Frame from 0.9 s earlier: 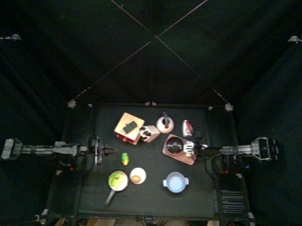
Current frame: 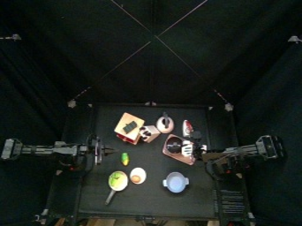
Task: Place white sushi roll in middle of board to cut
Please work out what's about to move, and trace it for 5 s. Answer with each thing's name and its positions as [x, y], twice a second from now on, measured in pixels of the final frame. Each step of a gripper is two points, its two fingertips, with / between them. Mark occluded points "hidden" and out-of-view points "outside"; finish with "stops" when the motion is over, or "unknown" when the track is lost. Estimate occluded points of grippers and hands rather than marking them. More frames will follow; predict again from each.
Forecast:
white slotted spatula: [189, 149] [177, 153] [164, 159] [156, 160] [155, 160] [154, 160] [154, 160] [153, 160] [153, 161] [154, 162] [156, 162]
right gripper: [192, 148]/[192, 152] [180, 151]/[181, 155] [167, 157]/[168, 160] [157, 159]/[158, 163] [156, 159]/[157, 163] [155, 159]/[156, 163] [155, 159]/[156, 163] [154, 160]/[155, 164] [154, 160]/[155, 164] [155, 160]/[156, 165] [157, 160]/[158, 165]

